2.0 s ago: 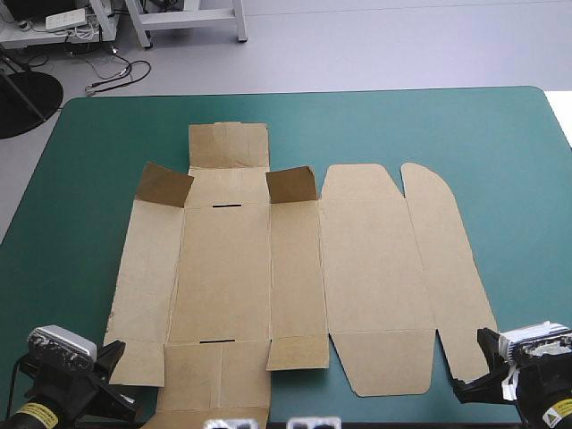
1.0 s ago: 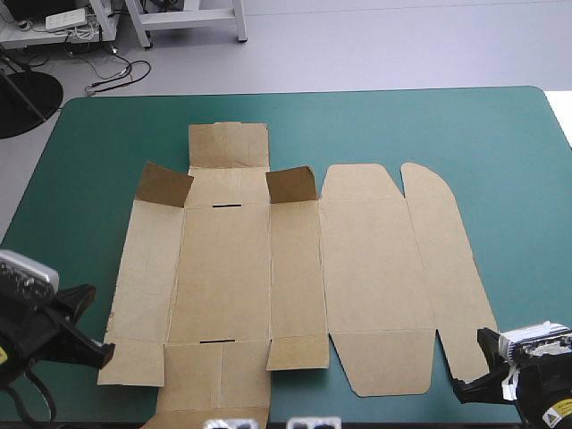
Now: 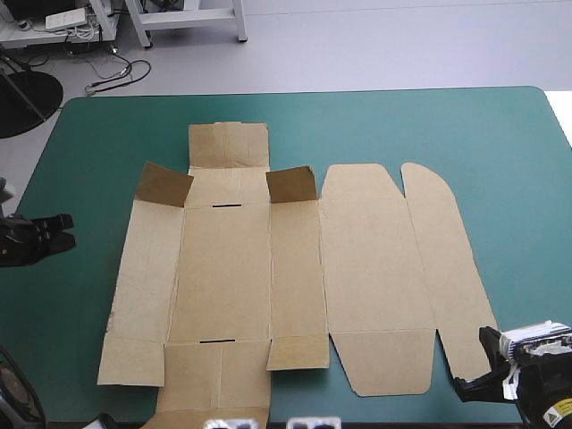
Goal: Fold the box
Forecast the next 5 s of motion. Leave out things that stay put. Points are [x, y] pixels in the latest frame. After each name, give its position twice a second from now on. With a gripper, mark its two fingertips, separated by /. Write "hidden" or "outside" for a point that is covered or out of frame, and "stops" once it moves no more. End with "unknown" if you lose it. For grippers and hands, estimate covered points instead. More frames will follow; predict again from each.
brown cardboard box: [290, 278] [290, 278] [290, 278] [290, 278] [290, 278] [290, 278] [291, 275] [300, 258] [322, 253] [306, 257] [277, 248]
left gripper: [71, 220]/[74, 241] [108, 268]/[104, 270] [128, 286]/[121, 286] [141, 293]/[133, 297] [156, 297]/[148, 303] [159, 299]/[154, 304] [159, 288]/[155, 291] [168, 231]/[164, 230] [207, 184]/[204, 178] [243, 164]/[243, 155] [250, 155]/[250, 146]
right gripper: [456, 381]/[483, 330] [456, 381]/[483, 330] [456, 381]/[483, 330] [456, 381]/[483, 330] [456, 381]/[483, 330] [456, 381]/[483, 330] [456, 381]/[483, 330] [456, 381]/[483, 330] [455, 381]/[482, 330] [454, 380]/[480, 330] [449, 347]/[473, 302]

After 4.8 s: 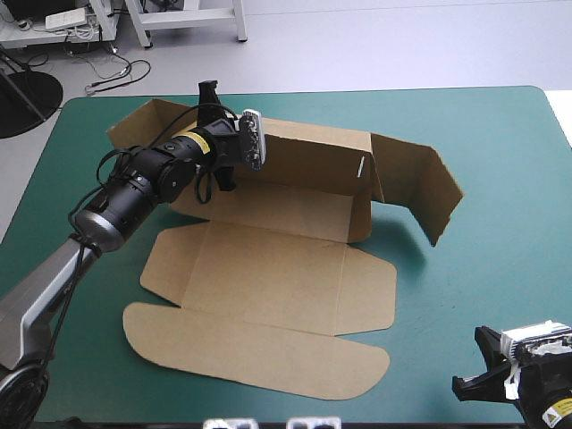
brown cardboard box: [277, 247] [277, 251] [276, 255] [276, 258] [276, 258] [275, 259] [272, 260] stops
left gripper: [250, 152]/[250, 143] [250, 158]/[250, 149] [250, 164]/[249, 156] [250, 168]/[248, 160] stops
right gripper: [453, 380]/[478, 330] [444, 305]/[466, 265] [435, 230]/[453, 200] [418, 176]/[432, 156] [390, 154]/[397, 144] [376, 148]/[380, 144] [372, 157]/[375, 153] [355, 164]/[358, 160] [353, 168]/[356, 164] [355, 179]/[358, 174] [357, 193]/[360, 188]

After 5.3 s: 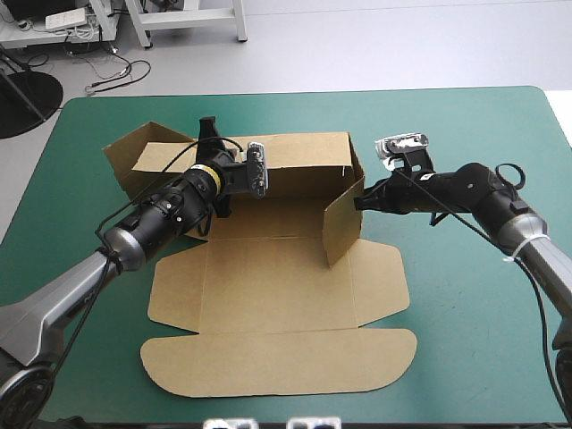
brown cardboard box: [270, 261] [270, 261] [269, 261] [270, 261] [270, 262] [276, 265] [292, 277] stops
left gripper: [251, 170]/[249, 162] [251, 170]/[249, 162] [251, 170]/[249, 162] [253, 173]/[251, 164] [254, 176]/[252, 167] [256, 185]/[251, 168] [259, 210]/[246, 163] [244, 223]/[213, 161] [190, 202]/[125, 142] [125, 180]/[61, 160] [120, 197]/[102, 191]
right gripper: [356, 206]/[358, 201] [359, 223]/[359, 207] [348, 223]/[340, 204] [345, 217]/[342, 198] [342, 211]/[344, 191] [341, 207]/[346, 187] [341, 207]/[346, 188] [341, 207]/[346, 188] [342, 193]/[350, 179] [358, 187]/[368, 183] [355, 188]/[365, 186]

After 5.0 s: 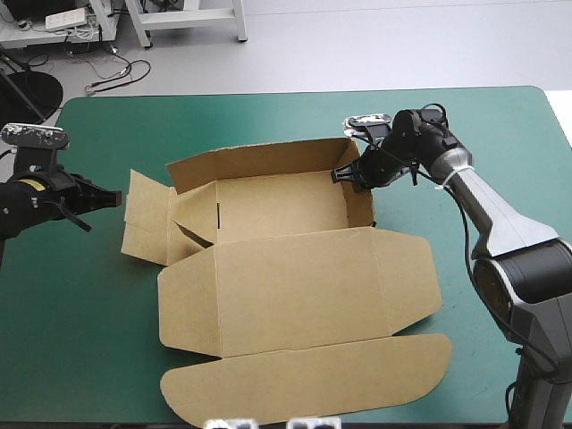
brown cardboard box: [292, 280] [294, 277] [294, 277] [294, 276] [297, 257] [301, 228] [295, 198] [286, 185] [297, 195] [296, 191] [291, 192]
left gripper: [120, 198]/[105, 193] [125, 201]/[122, 196] [127, 210]/[126, 205] [130, 217]/[128, 212] [118, 207]/[116, 201] [98, 189]/[95, 182] [84, 175]/[80, 163] [110, 154]/[107, 146] [157, 138]/[154, 131] [169, 141]/[167, 134] [171, 141]/[170, 134]
right gripper: [355, 188]/[365, 186] [359, 149]/[369, 148] [365, 162]/[374, 161] [360, 187]/[370, 184] [363, 170]/[372, 167] [371, 137]/[379, 134] [388, 102]/[395, 97] [389, 86]/[396, 82] [382, 91]/[390, 88] [376, 89]/[384, 86] [370, 94]/[378, 90]

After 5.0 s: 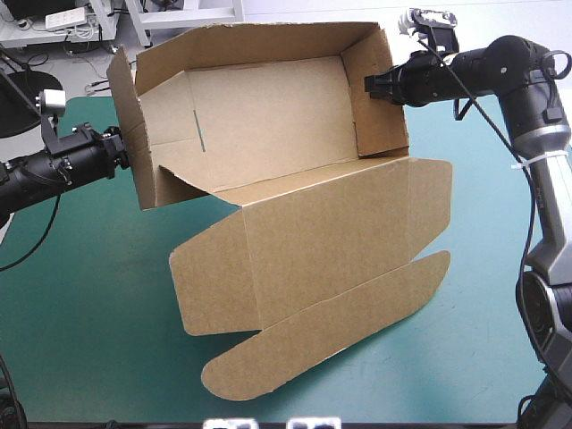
brown cardboard box: [290, 192] [294, 189] [298, 187] [299, 187] [299, 186] [308, 184] [310, 184] [300, 185] [294, 187] [291, 188] [288, 188]
left gripper: [172, 141]/[170, 134] [172, 141]/[170, 134] [173, 141]/[172, 134] [182, 140]/[181, 133] [186, 140]/[184, 133] [186, 140]/[184, 133] [185, 137]/[183, 130] [187, 139]/[185, 131] [167, 116]/[163, 108] [118, 118]/[113, 109] [60, 148]/[55, 140]
right gripper: [369, 94]/[377, 90] [371, 92]/[379, 88] [376, 92]/[384, 88] [375, 93]/[383, 89] [375, 92]/[383, 88] [384, 90]/[392, 86] [387, 91]/[395, 88] [378, 95]/[386, 92] stops

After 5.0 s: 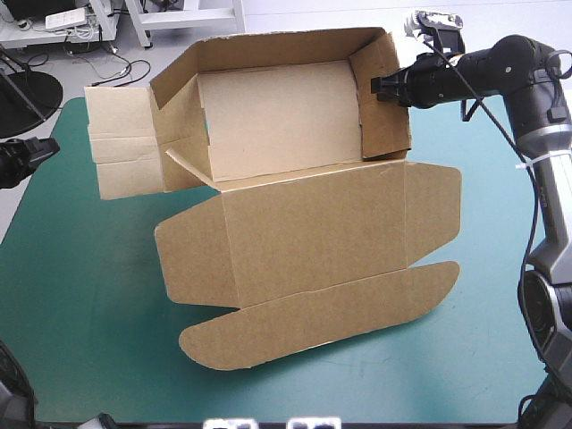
brown cardboard box: [288, 188] [273, 183] [276, 183] [259, 170] [260, 170] [273, 177] [280, 174] [283, 175] [276, 179] [274, 181] [272, 184]
left gripper: [60, 148]/[55, 140] [102, 145]/[99, 137] [133, 134]/[130, 127] [77, 140]/[75, 133] [101, 132]/[98, 125] [145, 119]/[142, 111] [161, 119]/[159, 112] [166, 123]/[165, 116] [167, 123]/[165, 116] stops
right gripper: [376, 97]/[384, 93] [371, 91]/[379, 88] [369, 91]/[377, 87] [373, 67]/[381, 64] [365, 72]/[373, 68] [361, 81]/[369, 77] [364, 79]/[372, 75] [364, 80]/[372, 76] [353, 85]/[361, 81] [346, 86]/[354, 82] [341, 88]/[349, 84]

